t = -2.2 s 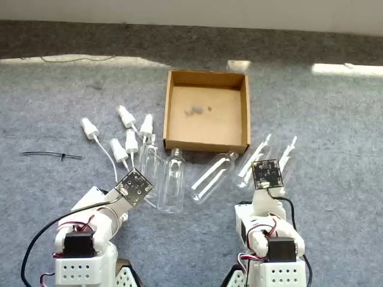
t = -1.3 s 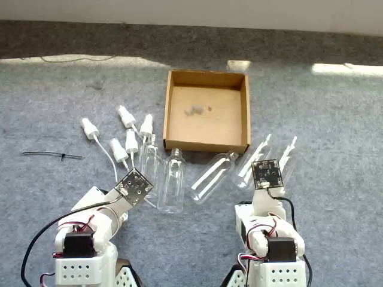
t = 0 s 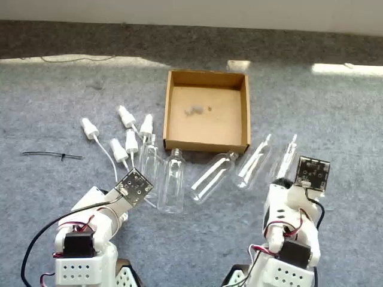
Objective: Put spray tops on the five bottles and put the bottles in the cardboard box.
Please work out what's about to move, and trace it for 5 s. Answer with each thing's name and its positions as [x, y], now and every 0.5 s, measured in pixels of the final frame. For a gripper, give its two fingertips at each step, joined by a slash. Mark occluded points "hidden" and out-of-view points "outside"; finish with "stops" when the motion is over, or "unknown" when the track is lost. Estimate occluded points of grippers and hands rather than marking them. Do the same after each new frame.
left gripper: [103, 193]/[108, 197] [103, 193]/[108, 197] [103, 193]/[108, 197] [103, 193]/[108, 197] [103, 193]/[108, 197] [103, 193]/[108, 197] [103, 193]/[108, 197] [103, 193]/[108, 197] [98, 193]/[104, 197] [84, 169]/[96, 171] [70, 146]/[88, 145]
right gripper: [280, 179]/[296, 184] [286, 157]/[312, 164] [285, 153]/[312, 160] [283, 149]/[311, 155] [280, 151]/[306, 158] [284, 154]/[309, 161] [284, 155]/[303, 163] [301, 151]/[320, 158] [317, 149]/[336, 157] [311, 155]/[331, 162] [306, 160]/[325, 168]

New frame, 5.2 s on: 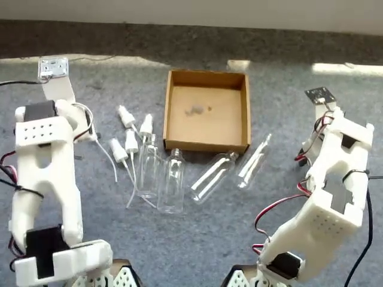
clear plastic bottle: hidden hidden hidden hidden [319, 133] [229, 129] [210, 152] [205, 156] [206, 156] [208, 158] [210, 159]
white spray top with tube: [96, 139] [96, 139] [95, 139] [94, 143] [90, 110] [110, 75] [172, 41] [209, 43] [212, 65] [212, 97] [213, 119]
left gripper: [65, 136]/[85, 135] [75, 133]/[98, 122] [79, 135]/[99, 125] [83, 132]/[93, 127] [74, 87]/[86, 84] [99, 48]/[123, 46] [157, 8]/[183, 8] [199, 8]/[223, 8] [205, 35]/[225, 36] [204, 71]/[225, 74] [201, 87]/[223, 93]
right gripper: [303, 163]/[323, 170] [306, 165]/[326, 172] [307, 165]/[326, 172] [308, 166]/[327, 173] [311, 115]/[334, 118] [211, 109]/[238, 105] [192, 135]/[220, 125] [187, 140]/[215, 128] [188, 141]/[215, 129] [191, 142]/[219, 131] [193, 142]/[222, 132]

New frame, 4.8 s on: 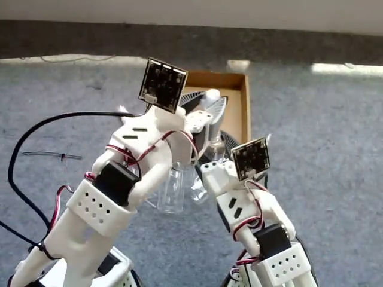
clear plastic bottle: [210, 160] [210, 159] [210, 160] [214, 156] [207, 127] [193, 83] [188, 78] [186, 82] stops
white spray top with tube: [212, 117] [214, 123] [213, 129] [218, 127] [212, 97] [196, 53] [189, 49] [184, 54] [180, 59] [181, 58] [183, 57]
left gripper: [204, 93]/[226, 97] [197, 79]/[219, 85] [196, 84]/[214, 91] [171, 65]/[190, 72] [124, 88]/[144, 92] [74, 155]/[91, 155] [65, 169]/[81, 168] stops
right gripper: [193, 142]/[222, 132] [193, 142]/[223, 132] [193, 143]/[223, 133] [198, 139]/[228, 130] [192, 109]/[222, 102] [178, 66]/[205, 61] [173, 61]/[198, 55] [170, 65]/[194, 58] [168, 68]/[191, 60] [169, 67]/[192, 59] [170, 66]/[194, 58]

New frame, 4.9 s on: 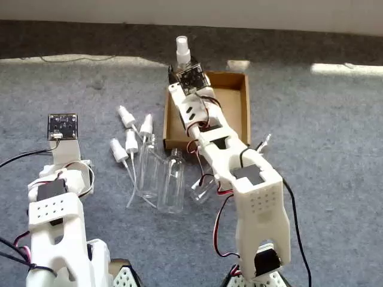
clear plastic bottle: [186, 84] [186, 84] [186, 83] [212, 76] [254, 76] [293, 91] [214, 73] [179, 77] [177, 77] [180, 74] [184, 78]
white spray top with tube: [184, 57] [182, 56] [180, 55] [201, 50] [246, 48] [303, 57] [209, 41] [165, 49] [168, 47] [175, 36] [181, 38]
left gripper: [65, 170]/[81, 169] [65, 170]/[81, 169] [65, 170]/[81, 169] [65, 170]/[81, 169] [65, 170]/[81, 169] [65, 170]/[81, 169] [65, 171]/[82, 169] [73, 161]/[93, 162] [109, 119]/[145, 126] [137, 110]/[179, 119] [144, 107]/[187, 116]
right gripper: [171, 66]/[194, 58] [170, 67]/[192, 58] [169, 68]/[190, 59] [194, 62]/[212, 53] [239, 57]/[257, 52] [290, 61]/[311, 65] [200, 49]/[219, 45] [160, 58]/[177, 50] [161, 57]/[179, 51] [166, 46]/[185, 42] [171, 47]/[191, 43]

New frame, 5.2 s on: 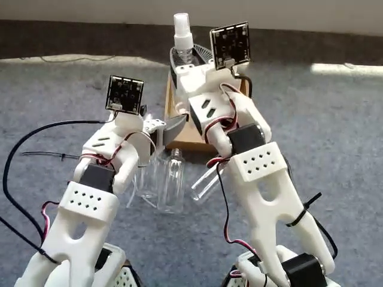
clear plastic bottle: [186, 80] [186, 66] [186, 82] [186, 77] [186, 76] [186, 75] [187, 75] [189, 74] [192, 76] stops
white spray top with tube: [184, 39] [187, 31] [186, 50] [186, 48] [185, 47] [185, 47] [184, 47] [188, 46] [193, 52] [193, 56] hidden
left gripper: [144, 106]/[187, 116] [121, 119]/[166, 124] [93, 136]/[139, 136] stops
right gripper: [172, 48]/[194, 44] [176, 37]/[197, 34] [177, 56]/[195, 54] [177, 53]/[195, 51] [176, 52]/[194, 50] [176, 51]/[194, 49] [175, 51]/[193, 49] [177, 52]/[198, 49] [179, 53]/[207, 48] [179, 47]/[208, 43] [180, 25]/[211, 21]

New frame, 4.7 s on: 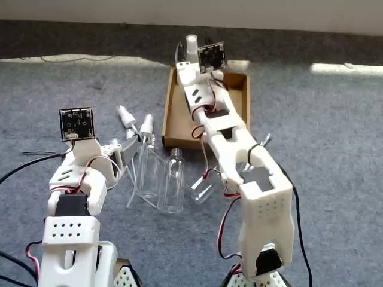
clear plastic bottle: [252, 164] [252, 164] [252, 164] [252, 164] [251, 163] [251, 163] [270, 171] [256, 164] stops
left gripper: [92, 136]/[138, 136] [92, 136]/[138, 136] [88, 138]/[133, 136] [82, 140]/[127, 136] stops
right gripper: [180, 43]/[208, 39] [180, 14]/[213, 9] [209, 64]/[241, 62] [246, 135]/[273, 135] [248, 153]/[274, 154] [245, 155]/[268, 158] [269, 161]/[288, 167] [276, 134]/[303, 141] [255, 140]/[281, 147] [251, 135]/[276, 144] [253, 131]/[278, 141]

